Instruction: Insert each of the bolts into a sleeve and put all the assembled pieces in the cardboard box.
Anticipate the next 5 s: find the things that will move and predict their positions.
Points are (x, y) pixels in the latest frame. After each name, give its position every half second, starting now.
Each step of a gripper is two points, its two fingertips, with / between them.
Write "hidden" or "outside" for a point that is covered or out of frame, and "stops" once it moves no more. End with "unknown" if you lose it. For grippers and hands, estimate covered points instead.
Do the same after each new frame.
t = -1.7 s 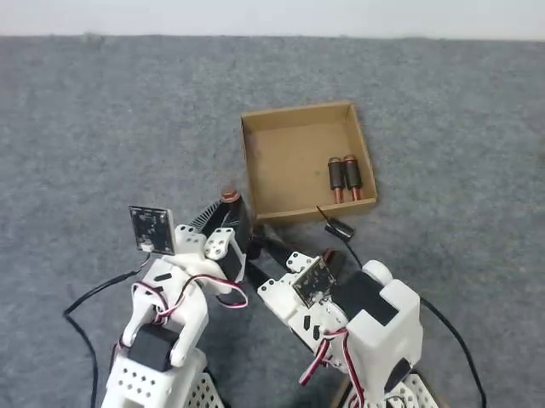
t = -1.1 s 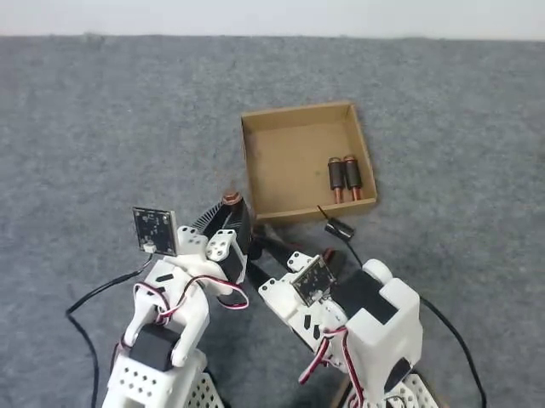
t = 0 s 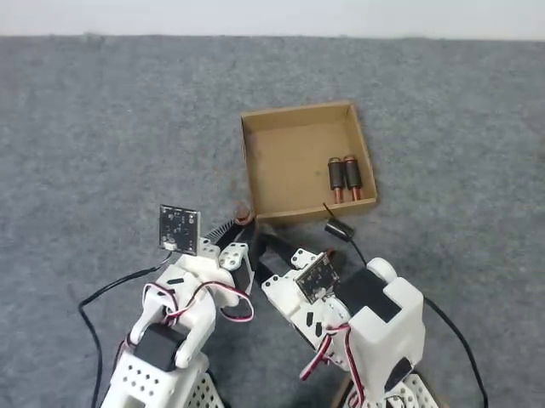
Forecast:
copper bolt: (244, 224) (248, 225) (248, 226) (257, 230) (261, 232) (261, 232) (263, 231) (289, 203) (324, 152) (333, 129) (324, 128)
black sleeve: (254, 240) (257, 237) (257, 237) (261, 236) (262, 235) (262, 235) (264, 232) (289, 202) (324, 152) (333, 127) (323, 124)
left gripper: (238, 220)/(250, 221) (240, 221)/(253, 223) (241, 221)/(254, 223) (249, 223)/(264, 230) (252, 224)/(268, 232) (223, 210)/(242, 213) (186, 196)/(205, 194) (172, 215)/(179, 215) (175, 233)/(181, 233) stops
right gripper: (247, 244)/(261, 235) (250, 241)/(265, 233) (250, 241)/(265, 233) (254, 239)/(269, 231) (255, 238)/(271, 230) (255, 238)/(270, 230) (257, 236)/(272, 229) (281, 207)/(298, 201) (315, 156)/(333, 152) (325, 132)/(342, 129) (316, 128)/(332, 125)

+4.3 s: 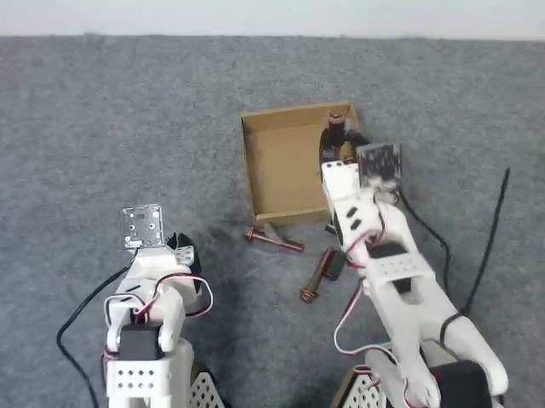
copper bolt: (336, 129) (327, 129) (323, 146) (323, 176) (323, 182) stops
black sleeve: (336, 128) (327, 125) hidden hidden hidden hidden hidden (323, 178) stops
right gripper: (328, 133)/(345, 131) (319, 129)/(335, 127) (315, 144)/(331, 141) (314, 171)/(330, 168) (314, 176)/(331, 173) (314, 175)/(332, 172) (320, 205)/(338, 201) (328, 243)/(345, 238) (327, 256)/(346, 251) (325, 259)/(346, 256) (327, 265)/(346, 263)

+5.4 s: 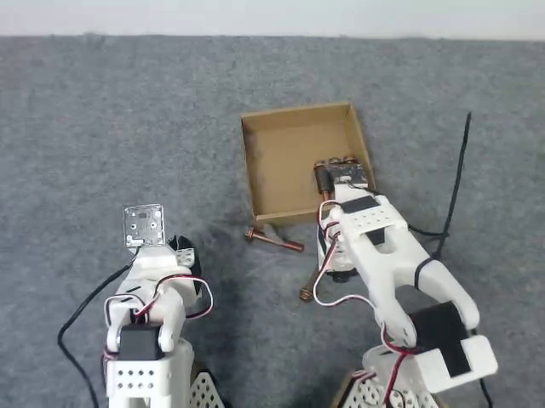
copper bolt: (317, 275) (317, 275) (317, 275) (317, 275) (317, 275) hidden (317, 275) (306, 271) hidden hidden hidden
left gripper: (175, 236)/(182, 236) (175, 236)/(182, 236) (182, 231)/(189, 231) (196, 214)/(206, 216) (267, 246)/(282, 252) (302, 262)/(319, 273) (308, 268)/(326, 278) (301, 264)/(313, 276) (300, 265)/(304, 283) (296, 272)/(302, 288) (290, 273)/(301, 285)
right gripper: (330, 265)/(345, 263) (383, 264)/(399, 264) (402, 266)/(418, 269) (406, 267)/(422, 270) stops

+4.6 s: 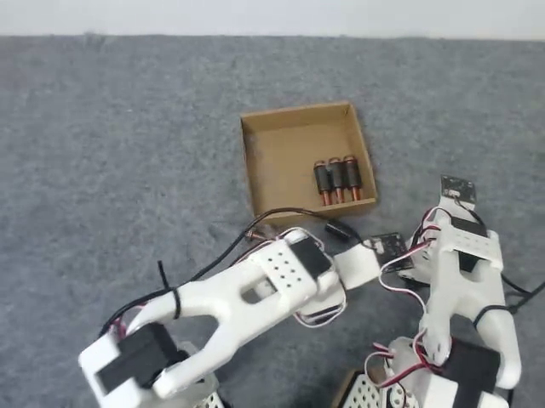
copper bolt: hidden hidden hidden (300, 281) (297, 277) (297, 277) (297, 277) (298, 266) (297, 260) (286, 259) (277, 261)
left gripper: (295, 274)/(301, 289) (288, 273)/(301, 284) (282, 274)/(299, 280) (272, 277)/(289, 282) (267, 275)/(284, 278) (264, 272)/(284, 276) (264, 277)/(284, 280) (266, 259)/(287, 261) (275, 247)/(296, 248) (276, 242)/(296, 241) (273, 241)/(290, 241)

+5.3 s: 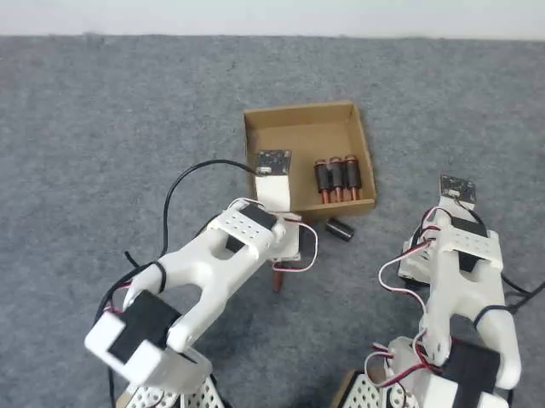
copper bolt: (279, 264) (274, 272) (272, 272) (268, 271) (235, 257) (198, 247) (198, 247) (198, 247) (197, 235) (194, 214) (192, 193)
black sleeve: hidden hidden hidden hidden hidden hidden hidden (340, 156) (332, 165) (318, 179) (305, 192)
assembled bolt and sleeve: (337, 178) (337, 178) (337, 178) (337, 178) (337, 178) (337, 178) (337, 175) (335, 170) stops
assembled bolt and sleeve: (353, 178) (353, 178) (353, 178) (353, 178) (353, 178) (353, 178) (352, 174) (350, 167) stops
left gripper: (274, 244)/(290, 246) (270, 252)/(286, 255) (268, 254)/(281, 256) (264, 253)/(277, 256) (229, 241)/(242, 242) (190, 239)/(202, 235) (190, 239)/(202, 235) (190, 239)/(202, 235) (188, 227)/(200, 224) (186, 207)/(198, 204) (183, 187)/(195, 184)
right gripper: (408, 267)/(423, 270) (408, 267)/(423, 270) (408, 267)/(423, 270) (408, 267)/(423, 270) (408, 267)/(423, 270) (393, 261)/(409, 263) (363, 225)/(378, 224) (340, 179)/(355, 176) (324, 166)/(340, 162) (310, 180)/(327, 175) (297, 194)/(313, 188)

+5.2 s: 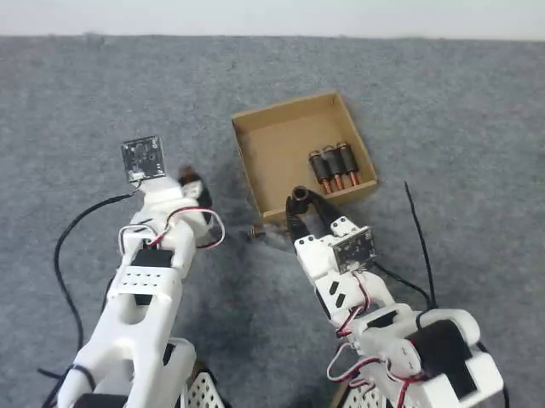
copper bolt: (191, 184) (206, 148) (231, 131) (253, 141) (268, 156) (283, 171) (282, 174) (283, 176) (283, 188) (281, 203) (279, 204)
black sleeve: (300, 198) (289, 195) (277, 210) hidden hidden hidden hidden hidden hidden hidden (285, 212)
left gripper: (182, 179)/(194, 176) (198, 142)/(211, 140) (224, 126)/(237, 125) (246, 137)/(259, 138) (261, 152)/(274, 153) (276, 167)/(290, 169) (275, 169)/(289, 172) (276, 172)/(290, 175) (276, 184)/(290, 188) (274, 199)/(288, 203) (272, 200)/(286, 204)
right gripper: (291, 200)/(308, 194) (280, 197)/(296, 190) (269, 213)/(285, 205) (266, 219)/(282, 210) (269, 220)/(285, 211) (272, 220)/(288, 212) (272, 220)/(288, 211) (274, 218)/(290, 210) stops

